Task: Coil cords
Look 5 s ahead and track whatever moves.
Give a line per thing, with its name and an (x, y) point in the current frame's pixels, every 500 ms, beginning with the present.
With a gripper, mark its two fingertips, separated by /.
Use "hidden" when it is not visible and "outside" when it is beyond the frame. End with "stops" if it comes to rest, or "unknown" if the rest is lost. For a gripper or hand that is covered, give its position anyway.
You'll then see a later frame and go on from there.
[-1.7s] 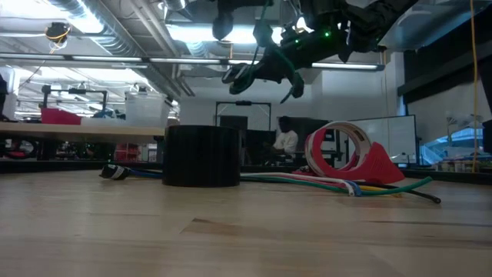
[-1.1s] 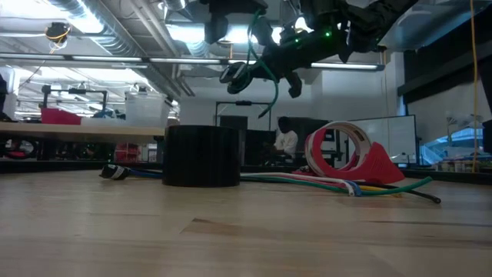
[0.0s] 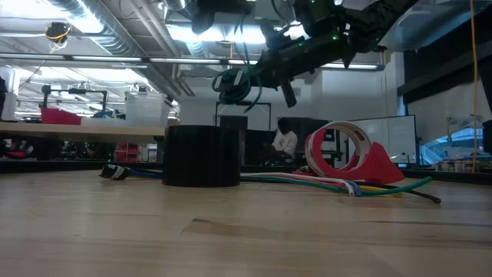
green cord with black plug: (237, 76) (232, 79) (223, 74) (217, 70) (218, 64) (221, 61) (228, 59) stops
robot's left gripper: (250, 11)/(250, 11) (232, 28)/(232, 28) (215, 46)/(215, 46) (199, 60)/(199, 60) (198, 66)/(198, 66) (210, 74)/(210, 74) (222, 81)/(222, 80) (222, 85)/(222, 84) (222, 85)/(223, 83) (218, 93)/(219, 90) (207, 106)/(209, 100)
robot's right gripper: (239, 82)/(240, 83) (238, 83)/(239, 83) (234, 69)/(235, 70) (233, 62)/(233, 63) (234, 55)/(234, 56) (236, 52)/(236, 53) (238, 48)/(239, 49) (239, 54)/(239, 55) stops

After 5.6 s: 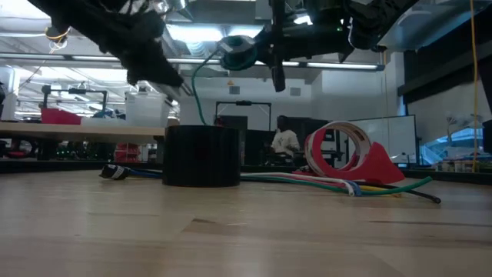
green cord with black plug: (229, 62) (230, 60) (231, 59) (231, 58) (231, 58) (231, 59) (231, 59) (231, 59) (222, 57) (211, 55) (200, 52)
robot's left gripper: (180, 88)/(181, 86) (206, 70)/(207, 67) (219, 57)/(219, 54) (221, 53)/(221, 50) (222, 52)/(222, 48) (231, 57)/(231, 53) (231, 53)/(231, 52) (231, 56)/(231, 56) (227, 59)/(227, 59) (221, 51)/(221, 51) (196, 38)/(196, 38)
robot's right gripper: (234, 52)/(234, 52) (234, 45)/(234, 46) (234, 43)/(234, 44) (234, 44)/(234, 44) (234, 43)/(234, 44) (234, 41)/(234, 42) (234, 40)/(234, 41) (233, 42)/(233, 43) (247, 1)/(247, 2) (263, 3)/(263, 4) outside

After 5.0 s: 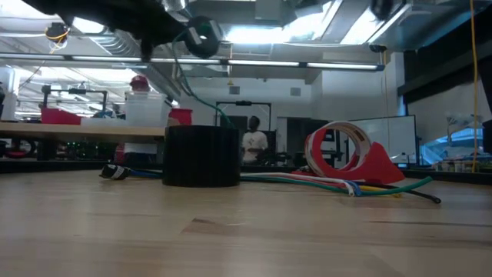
green cord with black plug: (200, 52) (183, 42) (192, 43) (192, 45) (193, 45) (213, 43) (227, 37) (228, 30) (227, 27) (227, 24) (227, 20)
robot's left gripper: (196, 38)/(196, 38) (179, 27)/(179, 27) (191, 30)/(191, 30) (191, 31)/(191, 31) (191, 31)/(191, 31) (213, 28)/(213, 28) (226, 27)/(226, 27) (225, 22)/(225, 22) (224, 14)/(224, 14) stops
robot's right gripper: outside (366, 25)/(365, 26) (347, 76)/(347, 77) (344, 83)/(344, 84) (344, 75)/(345, 84) (318, 61)/(318, 73) (259, 69)/(259, 81) (232, 64)/(232, 77) (228, 66)/(229, 78) (228, 66)/(229, 78) (226, 55)/(226, 69)

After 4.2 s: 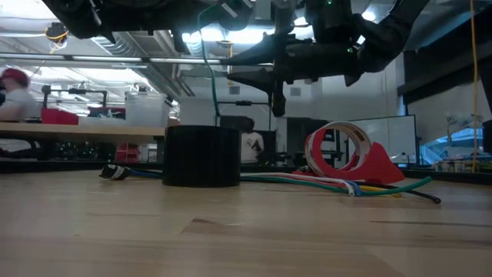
green cord with black plug: (227, 26) (227, 22) (227, 18) (233, 16) (238, 14) (235, 13) (232, 18) (228, 31) (224, 47) (222, 55) (219, 60)
robot's left gripper: (224, 14)/(224, 14) (223, 10)/(223, 10) (224, 10)/(224, 10) (224, 4)/(224, 4) (237, 5)/(237, 5) (237, 2)/(237, 2) (228, 4)/(228, 4) (219, 19)/(219, 19) (211, 43)/(211, 43) (207, 50)/(207, 50) (207, 46)/(207, 46)
robot's right gripper: (228, 66)/(229, 78) (227, 65)/(229, 78) (224, 54)/(225, 67) (224, 55)/(225, 68) (224, 54)/(225, 68) (226, 69)/(226, 71) (226, 69)/(226, 71) (245, 96)/(245, 97) (251, 75)/(251, 76) (248, 59)/(248, 60) (250, 69)/(251, 70)

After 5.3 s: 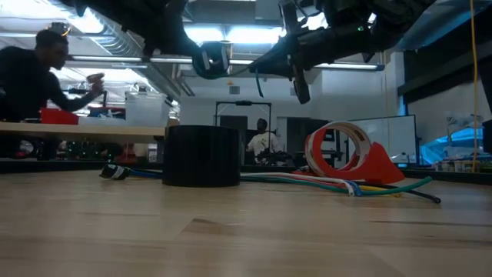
green cord with black plug: (218, 63) (216, 63) (224, 51) (216, 65) (226, 71) (236, 77) (254, 75) (258, 62) (258, 58) (258, 53) (255, 51)
robot's left gripper: (202, 55)/(202, 55) (201, 57)/(201, 57) (210, 38)/(210, 38) (201, 55)/(201, 55) (203, 68)/(203, 68) (224, 74)/(224, 74) (244, 70)/(244, 70) (248, 62)/(248, 62) (250, 55)/(250, 55) stops
robot's right gripper: (250, 69)/(250, 70) (250, 68)/(250, 69) (253, 78)/(253, 78) (255, 81)/(255, 82) (247, 58)/(248, 60) (246, 54)/(247, 55) (246, 53)/(246, 55) (244, 55)/(244, 56) (241, 63)/(242, 65) (236, 56)/(237, 57) (239, 69)/(240, 70)

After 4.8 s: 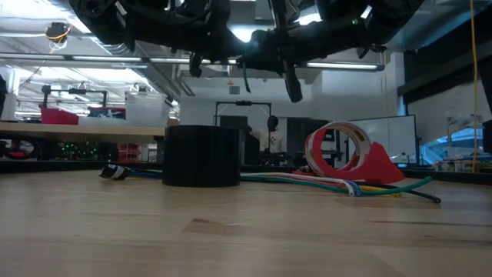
green cord with black plug: (258, 51) (251, 52) (245, 53) (246, 50) (245, 48) (241, 53) (230, 65) (223, 77) (230, 89) (234, 88) (237, 84)
robot's left gripper: (250, 47)/(250, 47) (236, 51)/(236, 51) (234, 46)/(234, 46) (234, 45)/(234, 45) (234, 43)/(234, 43) (230, 48)/(230, 48) (218, 56)/(218, 56) (210, 72)/(210, 72) (213, 92)/(213, 92) (223, 86)/(223, 86) (225, 82)/(225, 82)
robot's right gripper: (238, 65)/(239, 67) (242, 76)/(243, 77) (243, 78)/(244, 80) (244, 83)/(249, 93) (246, 87)/(250, 94) (252, 99)/(253, 100) (253, 96)/(253, 97) (247, 86)/(247, 87) (241, 73)/(242, 75) (240, 69)/(241, 71) (238, 65)/(239, 68)

